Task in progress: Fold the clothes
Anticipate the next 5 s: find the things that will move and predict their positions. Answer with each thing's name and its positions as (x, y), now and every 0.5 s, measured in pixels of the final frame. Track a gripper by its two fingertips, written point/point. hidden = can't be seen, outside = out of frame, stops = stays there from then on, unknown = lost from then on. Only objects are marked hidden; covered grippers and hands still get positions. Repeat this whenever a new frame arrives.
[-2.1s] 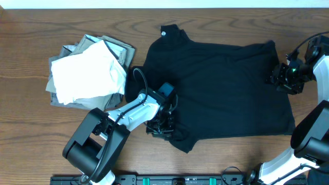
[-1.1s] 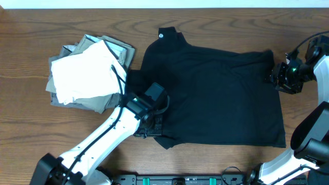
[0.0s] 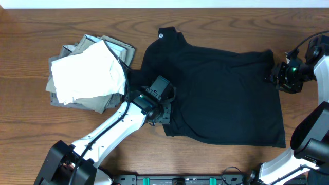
robot's left gripper: (158, 114)/(171, 116) (170, 120)/(171, 120) (187, 105)/(187, 105) (195, 94)/(197, 94) (181, 109)/(191, 109) (186, 114)/(194, 117) (194, 109)/(194, 110) (204, 99)/(205, 100) (196, 102)/(203, 109) (178, 89)/(190, 96) (178, 79)/(190, 85)

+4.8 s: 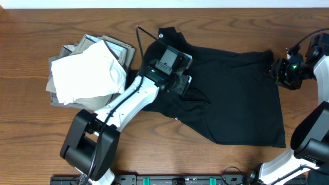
robot's left gripper: (178, 77)/(191, 83) (181, 87)/(190, 92) (182, 94)/(183, 94) (163, 97)/(164, 97) (151, 113)/(152, 113) (150, 115)/(150, 115) (151, 114)/(151, 114) (151, 114)/(151, 114) (146, 121)/(146, 121) (143, 125)/(144, 125) (151, 143)/(152, 143)
robot's right gripper: (263, 75)/(274, 82) (263, 74)/(274, 82) (263, 74)/(274, 82) (261, 78)/(272, 86) (266, 102)/(276, 111) (278, 123)/(287, 136) (276, 139)/(284, 151) (282, 141)/(284, 145) (301, 130)/(301, 130) (314, 115)/(314, 115) (315, 111)/(315, 111)

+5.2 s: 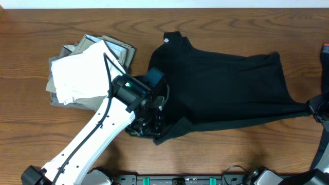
black t-shirt: (212, 89) (210, 86) (207, 84) (206, 83) (204, 83) (204, 83) (204, 83) (204, 83) (204, 83) (204, 83) (203, 87)
robot's left gripper: (155, 135)/(156, 135) (152, 99)/(153, 99) (155, 84)/(155, 84) (152, 83)/(152, 83) (140, 76)/(152, 83) (143, 101)/(156, 106) (154, 118)/(168, 119) (152, 123)/(152, 123) (150, 123)/(154, 123) (156, 121)/(165, 120) (161, 119)/(168, 119)
robot's right gripper: (315, 111)/(315, 111) (309, 93)/(309, 93) (300, 92)/(300, 92) (304, 81)/(305, 82) (295, 80)/(305, 92) (282, 100)/(290, 111) (281, 98)/(289, 109) (282, 103)/(288, 111) (287, 103)/(292, 111) (288, 105)/(290, 107) (288, 104)/(288, 104)

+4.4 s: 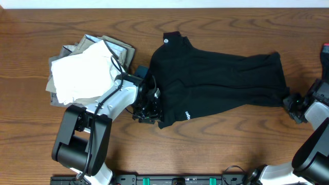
black t-shirt: (204, 83) (204, 86) (203, 90) (202, 93) stops
robot's left gripper: (156, 121)/(164, 121) (160, 118)/(167, 118) (148, 126)/(149, 126) (139, 124)/(144, 124) (137, 123)/(145, 124) (137, 123)/(145, 123) (137, 123)/(145, 123) (137, 123)/(145, 123) (136, 123)/(146, 123) (134, 114)/(148, 116) (150, 56)/(168, 61)
robot's right gripper: (287, 104)/(290, 108) (287, 105)/(287, 105) (294, 106)/(294, 106) (295, 109)/(300, 118) (282, 113)/(285, 117) (274, 116)/(276, 120) (275, 106)/(275, 106) (278, 96)/(278, 96) (276, 85)/(278, 90) (282, 70)/(286, 77) (279, 68)/(286, 76)

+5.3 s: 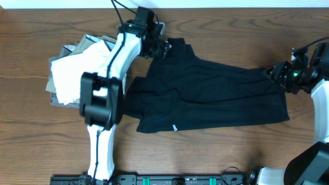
robot's left gripper: (155, 48)/(170, 51) (160, 36)/(174, 40) (169, 38)/(177, 41) (169, 45)/(170, 45) (165, 35)/(166, 36) (169, 42)/(170, 42) (168, 44)/(169, 44) (161, 45)/(162, 45) (160, 45)/(161, 45) (160, 46)/(161, 46) (157, 55)/(157, 55)
robot's right gripper: (263, 72)/(271, 79) (254, 80)/(261, 85) (256, 80)/(265, 85) (261, 76)/(271, 81) (270, 65)/(279, 72) (269, 63)/(277, 69) (272, 67)/(272, 67) (281, 61)/(281, 62) (274, 69)/(281, 75) (273, 69)/(273, 69) (282, 63)/(282, 63)

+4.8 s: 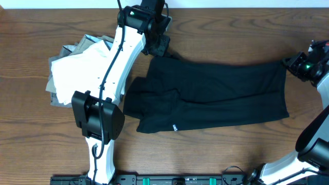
black t-shirt: (204, 94) (202, 98) (200, 102) (201, 105) (201, 105) (201, 105) (201, 105) (201, 105) (200, 104) (199, 104) (197, 103)
robot's left gripper: (159, 48)/(160, 48) (150, 75)/(151, 75) (150, 96)/(151, 97) (150, 116)/(151, 116) (142, 115)/(157, 119) (138, 100)/(162, 106) (126, 45)/(155, 50) (112, 38)/(144, 44) stops
robot's right gripper: (284, 59)/(284, 59) (278, 72)/(278, 72) (279, 83)/(279, 83) (290, 93)/(290, 93) (289, 94)/(292, 100) (285, 81)/(297, 90) (280, 89)/(295, 95) (274, 98)/(280, 100) (283, 97)/(283, 97) (282, 87)/(282, 87) (228, 91)/(228, 91)

